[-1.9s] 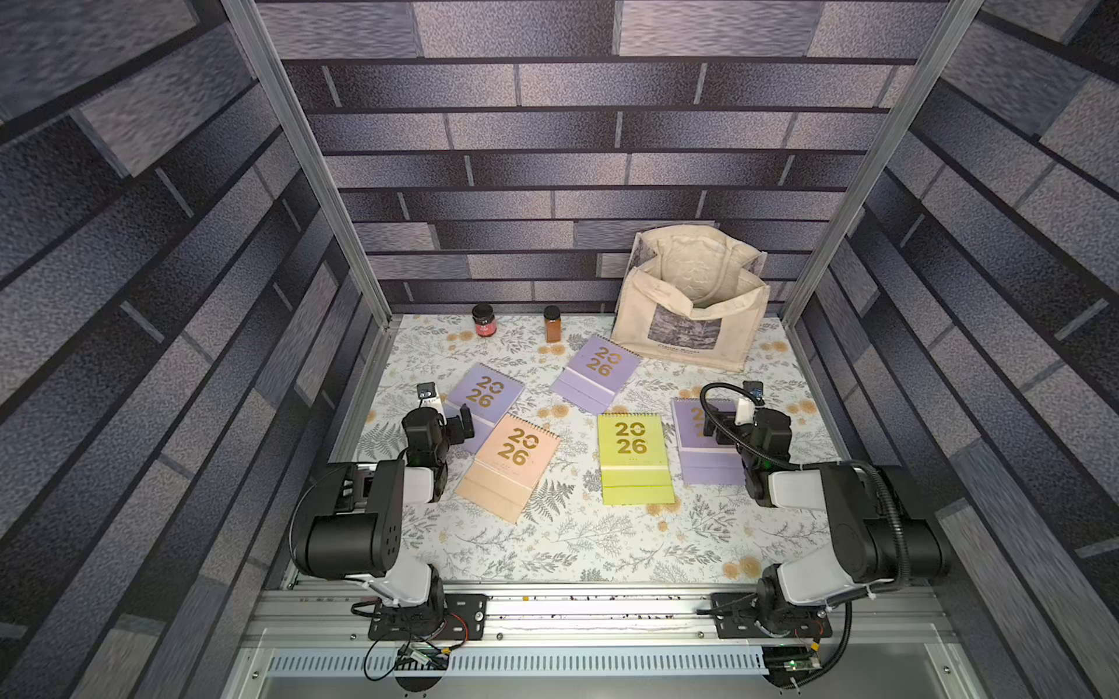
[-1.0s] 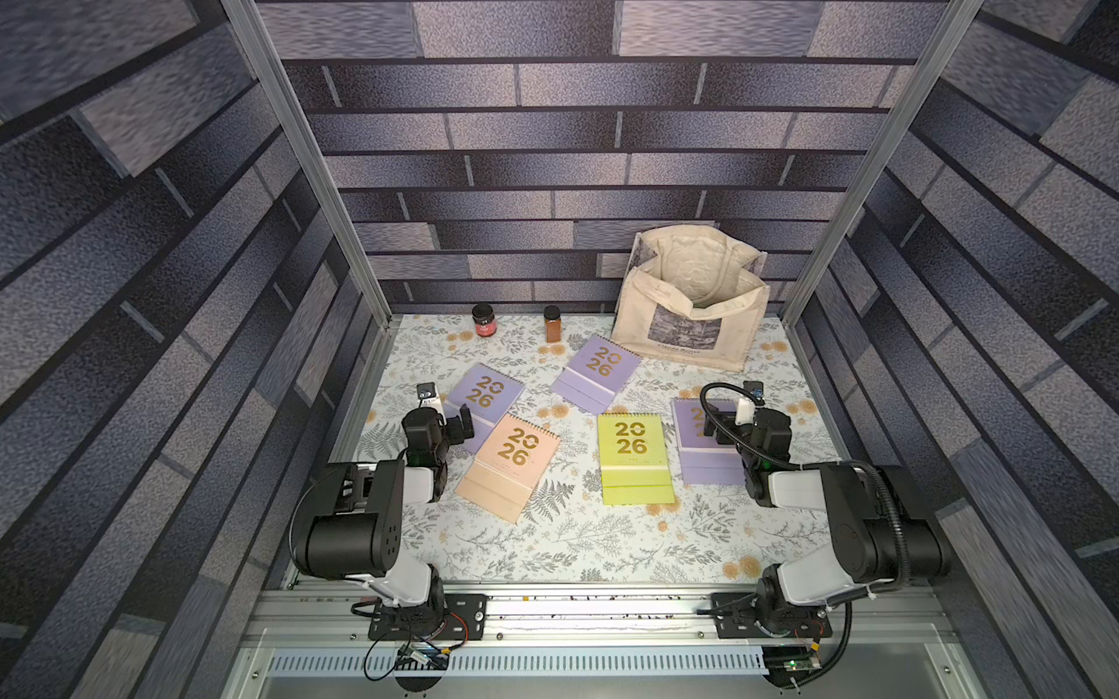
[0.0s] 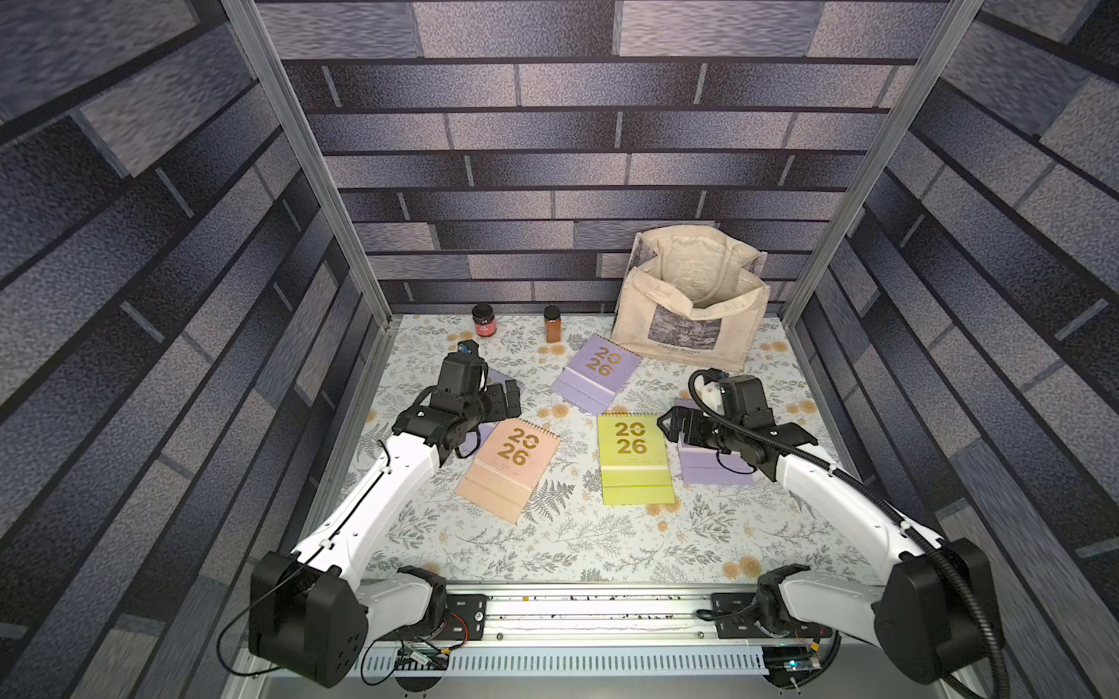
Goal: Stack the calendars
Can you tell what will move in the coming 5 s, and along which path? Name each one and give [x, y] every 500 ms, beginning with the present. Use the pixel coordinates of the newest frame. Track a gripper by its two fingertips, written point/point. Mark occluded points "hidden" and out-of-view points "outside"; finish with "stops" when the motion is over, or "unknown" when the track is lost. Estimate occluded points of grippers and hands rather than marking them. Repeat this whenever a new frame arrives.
robot's left gripper: [474, 399]/[518, 393] [521, 424]/[560, 423] [547, 431]/[582, 428] [572, 449]/[605, 448] [593, 442]/[622, 443] [598, 441]/[624, 442] [594, 449]/[615, 448] [594, 444]/[612, 443] [594, 440]/[607, 439] [594, 440]/[607, 439] [584, 447]/[605, 446]
robot's right gripper: [660, 421]/[696, 428] [646, 451]/[680, 459] [641, 450]/[673, 459] [637, 447]/[667, 455] [634, 446]/[663, 456] [634, 447]/[661, 457] [632, 447]/[656, 457] stops

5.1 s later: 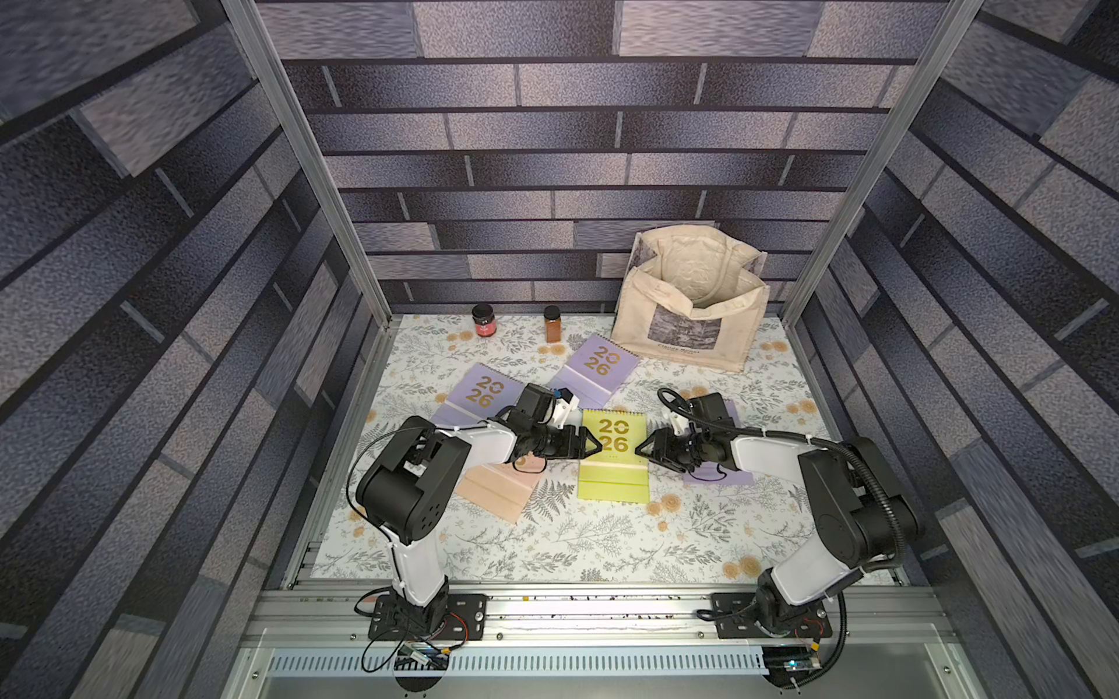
yellow-green 2026 calendar: [614, 454] [614, 454] [614, 454] [615, 453] [613, 452] [605, 451] [606, 451] [593, 432] [599, 424] stops
robot's left gripper: [578, 450]/[601, 449] [571, 443]/[599, 446] [582, 442]/[609, 446] [584, 438]/[608, 440] [587, 435]/[606, 436] [595, 451]/[608, 451] [600, 451]/[602, 450] [590, 431]/[592, 431] [597, 426]/[599, 425] stops
robot's right gripper: [636, 451]/[649, 459] [634, 450]/[652, 459] [629, 446]/[648, 456] [631, 445]/[646, 454] [637, 454]/[645, 459] [631, 452]/[638, 455] [629, 445]/[641, 452] [642, 432]/[657, 440] [635, 428]/[643, 433] [622, 422]/[625, 426] [619, 418]/[619, 419]

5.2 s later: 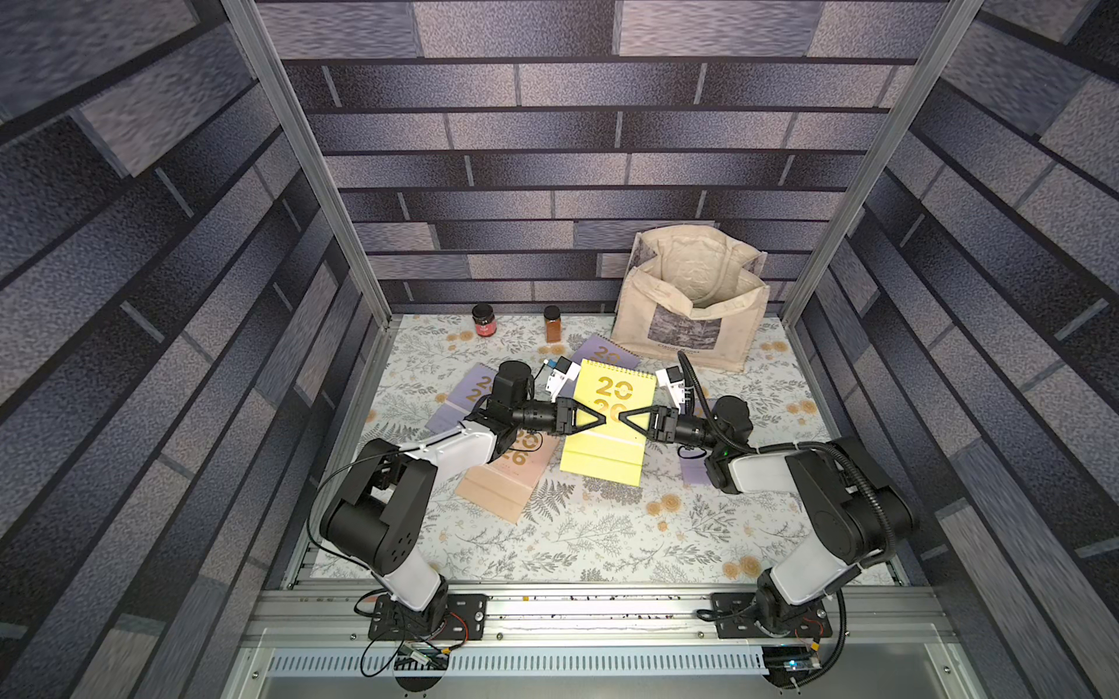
yellow-green 2026 calendar: [608, 421] [614, 425] [627, 457] [621, 479] [610, 493] [603, 497] stops
robot's left gripper: [603, 422]/[606, 421] [587, 412]/[602, 411] [543, 401]/[570, 399] [535, 401]/[565, 400] [535, 401]/[565, 400] [534, 401]/[564, 401] [534, 401]/[564, 401] [534, 401]/[564, 401] [534, 401]/[564, 401] [538, 406]/[572, 410] [560, 404]/[594, 410]
robot's right gripper: [619, 417]/[619, 417] [622, 418]/[622, 419] [635, 447]/[637, 447] [627, 479]/[629, 480] [616, 485]/[618, 487] [611, 490]/[613, 491] [614, 492]/[617, 494] [612, 489]/[630, 494] [629, 488]/[658, 494] [678, 456]/[716, 469] [715, 431]/[752, 453]

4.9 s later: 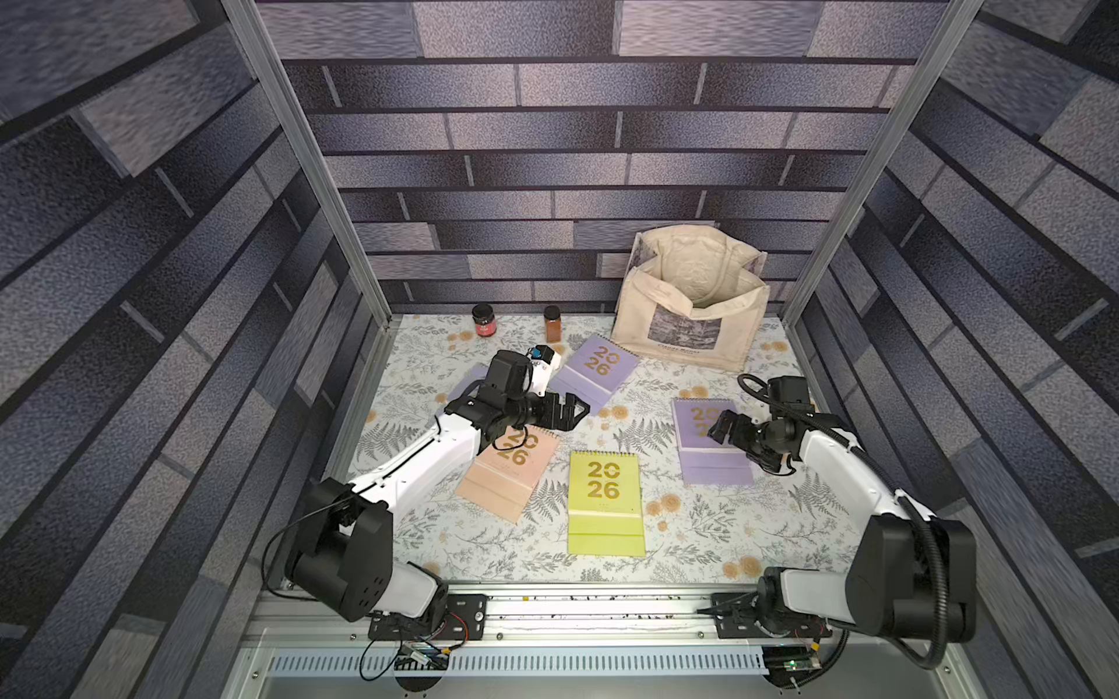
purple 2026 calendar: [712, 440] [712, 440] [705, 442] [698, 444] [698, 444] [693, 444] [688, 444] [687, 444] [684, 443] stops
robot's left gripper: [555, 404]/[589, 410] [572, 402]/[606, 410] [574, 399]/[608, 406] [601, 403]/[631, 408] [637, 424]/[667, 432] [645, 432]/[676, 440] [648, 431]/[680, 437] stops
robot's right gripper: [709, 434]/[747, 454] [723, 421]/[758, 443] [713, 410]/[742, 431] [697, 412]/[725, 429] [698, 418]/[726, 436] [696, 422]/[723, 442] [693, 424]/[717, 445] [695, 425]/[719, 446] [698, 431]/[712, 444] [688, 424]/[698, 435] [689, 421]/[691, 423]

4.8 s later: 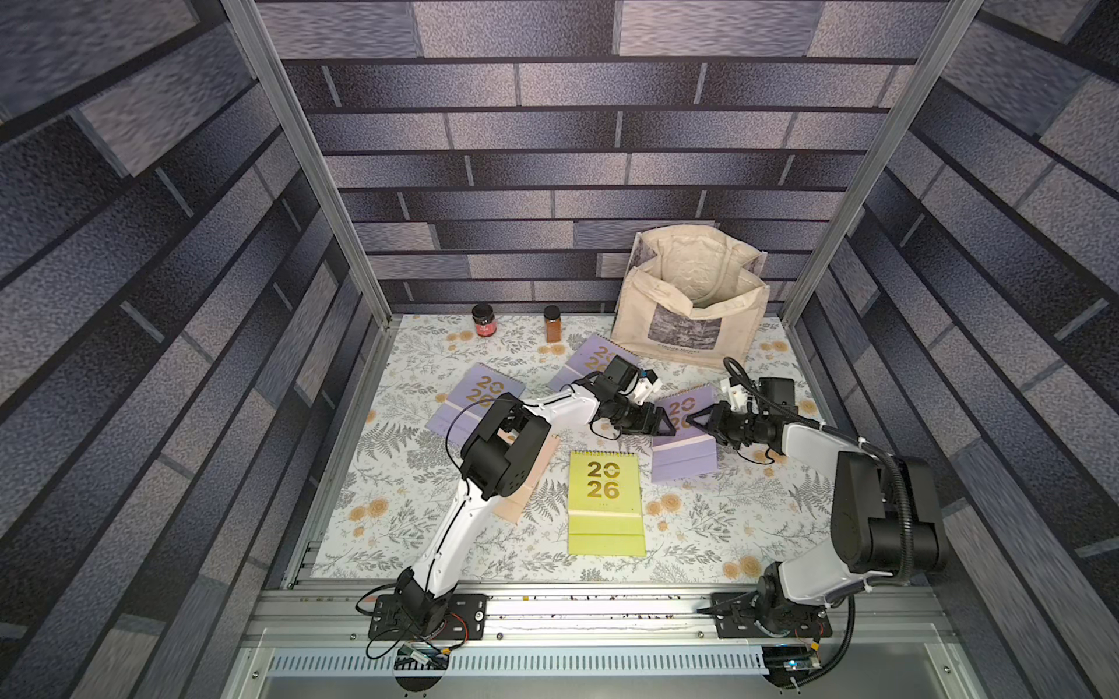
purple 2026 calendar: [685, 432] [669, 445] [652, 459] [635, 471] [621, 477] [606, 483] [603, 486] [601, 489] stops
robot's left gripper: [655, 432]/[676, 434] [646, 424]/[673, 425] [602, 385]/[632, 387] [556, 433]/[589, 440] [542, 450]/[573, 464] [552, 456]/[581, 472] [556, 461]/[584, 476] [566, 460]/[591, 477] [573, 462]/[597, 480] [582, 467]/[604, 486] [586, 477]/[607, 493]
robot's right gripper: [687, 419]/[691, 424] [691, 420]/[694, 422] [673, 417]/[676, 419] [632, 458]/[635, 460] [609, 467]/[612, 468] [609, 470]/[612, 472] [609, 474]/[612, 475] [608, 475]/[610, 477] [611, 478]/[613, 480] [611, 479]/[613, 481] [613, 487]/[622, 494]

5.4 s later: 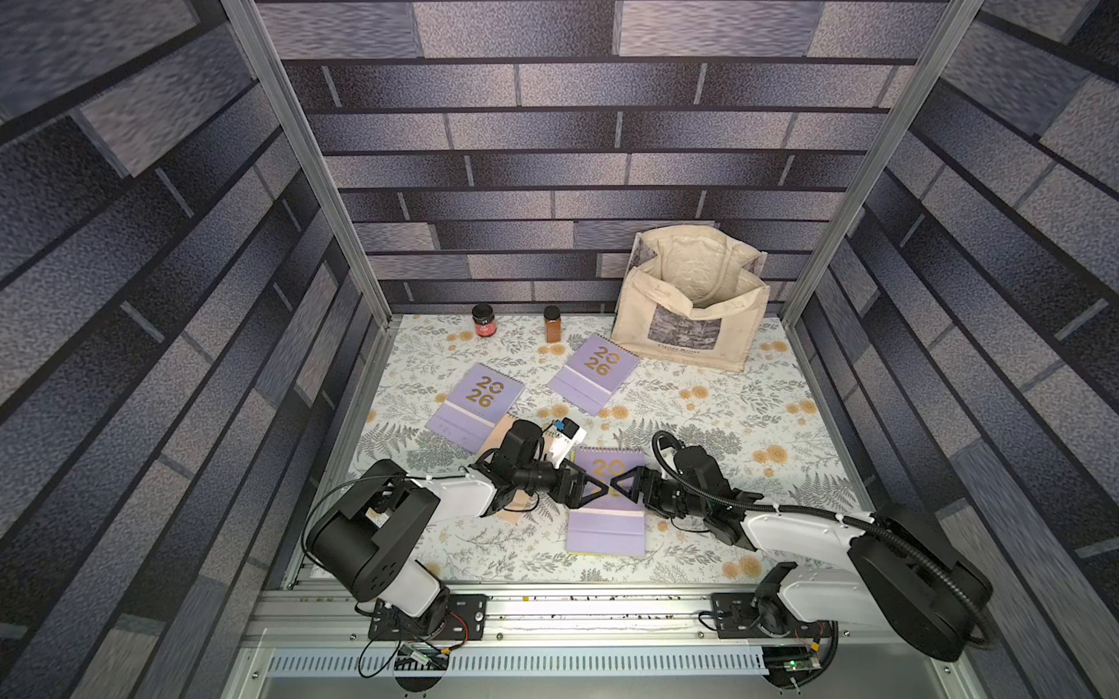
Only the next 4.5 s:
robot's left gripper: [586, 475]/[607, 491] [582, 465]/[606, 481] [560, 467]/[588, 486] [562, 484]/[590, 502] [568, 489]/[595, 506] [568, 489]/[595, 506] [568, 487]/[595, 505] [568, 489]/[595, 506] [564, 482]/[592, 497] [568, 474]/[596, 489]
robot's right gripper: [612, 483]/[632, 495] [627, 492]/[662, 505] [617, 477]/[653, 488] [608, 464]/[644, 473] [605, 465]/[642, 474] [604, 465]/[642, 473] [605, 463]/[643, 468] stops

